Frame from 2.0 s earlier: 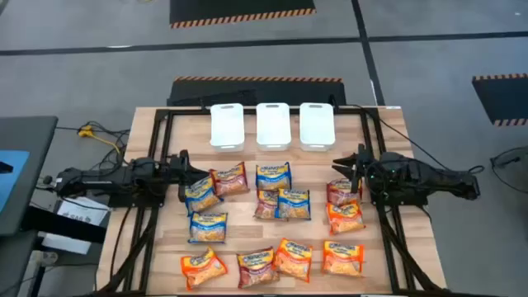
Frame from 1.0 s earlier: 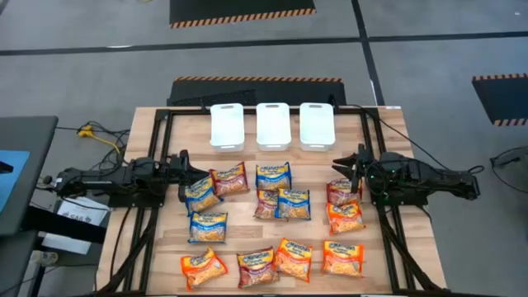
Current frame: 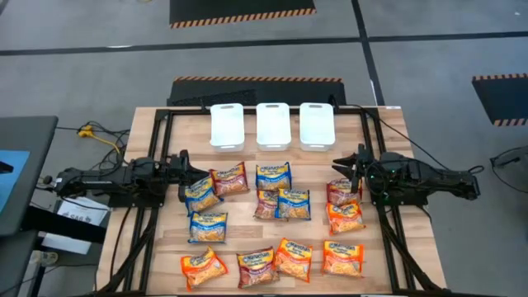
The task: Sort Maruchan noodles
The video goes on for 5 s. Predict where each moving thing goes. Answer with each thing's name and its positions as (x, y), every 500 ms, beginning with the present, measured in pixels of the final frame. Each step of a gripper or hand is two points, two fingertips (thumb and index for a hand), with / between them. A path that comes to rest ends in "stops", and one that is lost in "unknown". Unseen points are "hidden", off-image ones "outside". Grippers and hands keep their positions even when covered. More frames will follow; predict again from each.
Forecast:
robot's left gripper: (210, 175)/(210, 175) (210, 175)/(210, 175) (208, 165)/(208, 165) (207, 162)/(207, 162) (206, 158)/(206, 158) (206, 158)/(206, 158) (206, 158)/(206, 158) (207, 161)/(207, 161) stops
robot's right gripper: (332, 166)/(333, 161) (332, 166)/(333, 161) (332, 166)/(333, 161) (332, 166)/(333, 160) (338, 151)/(338, 145) (366, 132)/(368, 121) (347, 136)/(353, 123) (354, 160)/(360, 149) (350, 170)/(354, 158) (343, 176)/(345, 164) (344, 181)/(346, 171)

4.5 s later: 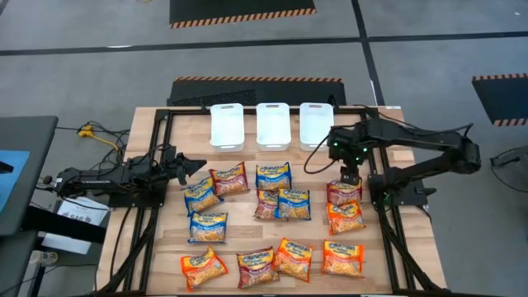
dark red noodle packet: (344, 191) (344, 191) (344, 191) (344, 191) (345, 191) (345, 190) (341, 181) (330, 160) (317, 134) (313, 116) (315, 112)
robot's right gripper: (343, 176)/(345, 164) (344, 181)/(346, 171) (344, 183)/(346, 173) (345, 184)/(348, 173) (347, 186)/(349, 178) (348, 182)/(348, 182) (346, 174)/(346, 174) (343, 164)/(343, 164) (328, 130)/(328, 130) (321, 108)/(321, 108) (322, 105)/(322, 105)

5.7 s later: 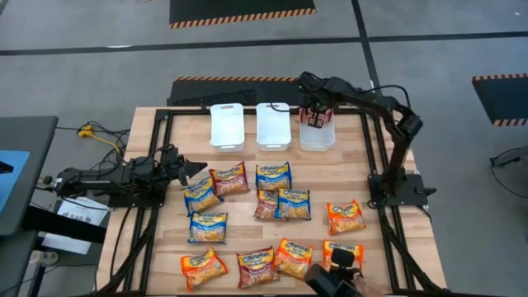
robot's left gripper: (208, 164)/(208, 165) (208, 164)/(208, 164) (208, 164)/(208, 164) (207, 162)/(207, 163) (195, 142)/(194, 146) (193, 153)/(193, 157) (192, 177)/(196, 182) (192, 185)/(198, 189) (197, 186)/(204, 190) (199, 190)/(205, 194) (201, 194)/(203, 195)
robot's right gripper: (318, 108)/(318, 108) (315, 109)/(315, 107) (319, 109)/(321, 101) (310, 95)/(314, 86) (305, 92)/(310, 82) (305, 96)/(311, 85) (307, 105)/(312, 95) (305, 110)/(310, 99) stops

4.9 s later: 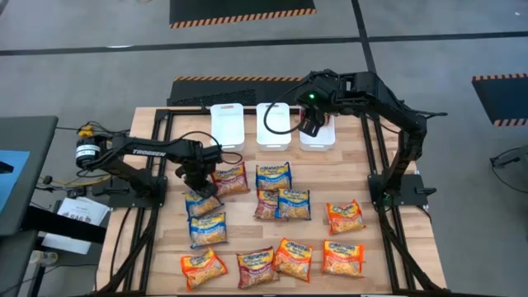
robot's left gripper: (200, 193)/(203, 196) (201, 193)/(201, 193) (203, 191)/(203, 191) (198, 194)/(198, 194) (186, 198)/(186, 198) (183, 201)/(183, 201) (180, 199)/(182, 201) (178, 201)/(182, 203) (177, 200)/(181, 203) (176, 197)/(180, 201) (176, 194)/(181, 197)
robot's right gripper: (304, 109)/(309, 98) (303, 109)/(308, 98) (302, 108)/(307, 97) (288, 120)/(293, 110) (262, 147)/(264, 138) (250, 165)/(252, 157) (246, 171)/(247, 163) (233, 189)/(233, 182) (216, 204)/(218, 197) (208, 206)/(213, 202) (210, 205)/(217, 202)

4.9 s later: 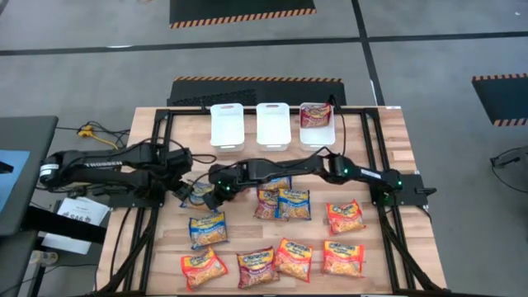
blue noodle packet: (199, 196) (199, 196) (199, 196) (200, 199) (200, 202) (200, 203) (200, 206) (203, 200) (207, 203) (214, 191) (222, 169)
robot's left gripper: (177, 194)/(181, 198) (175, 192)/(181, 195) (180, 194)/(185, 197) (185, 197)/(190, 200) (186, 198)/(191, 202) (186, 198)/(191, 201) (185, 201)/(189, 204) (181, 196)/(183, 198) (182, 192)/(184, 194) (188, 191)/(189, 193) (202, 184)/(203, 186)
robot's right gripper: (209, 205)/(216, 201) (209, 202)/(216, 199) (212, 200)/(220, 198) (210, 204)/(218, 203) (205, 209)/(212, 207) (205, 208)/(210, 206) (208, 210)/(208, 210) (210, 208)/(210, 208) (210, 211)/(210, 211) (216, 195)/(216, 195) (228, 168)/(228, 168)

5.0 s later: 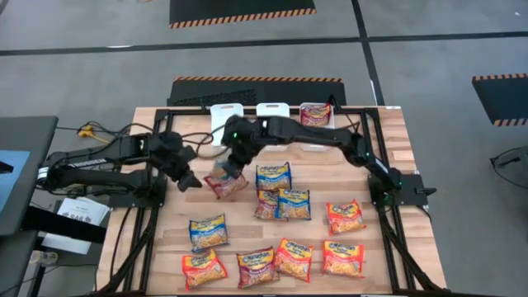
blue noodle packet: (222, 169) (243, 134) (263, 99) (269, 97) (268, 103) (263, 109) (264, 114) (266, 118) stops
human hand: outside outside (318, 277)/(326, 264) (315, 276)/(324, 262) (305, 273)/(314, 259) (295, 271)/(302, 259) (289, 272)/(297, 259) (288, 272)/(297, 256) (278, 273)/(286, 259) (271, 277)/(276, 266) (271, 292)/(278, 282)
robot's left gripper: (202, 184)/(203, 186) (214, 157)/(216, 158) (212, 145)/(214, 145) (209, 136)/(211, 137) stops
robot's right gripper: (228, 168)/(228, 168) (238, 128)/(238, 128) (271, 97)/(271, 97) (282, 96)/(282, 96) (278, 104)/(278, 104) (275, 105)/(275, 104) (275, 106)/(275, 105) (276, 108)/(276, 102) (264, 105)/(264, 99) (260, 114)/(259, 108) (258, 122)/(258, 115)

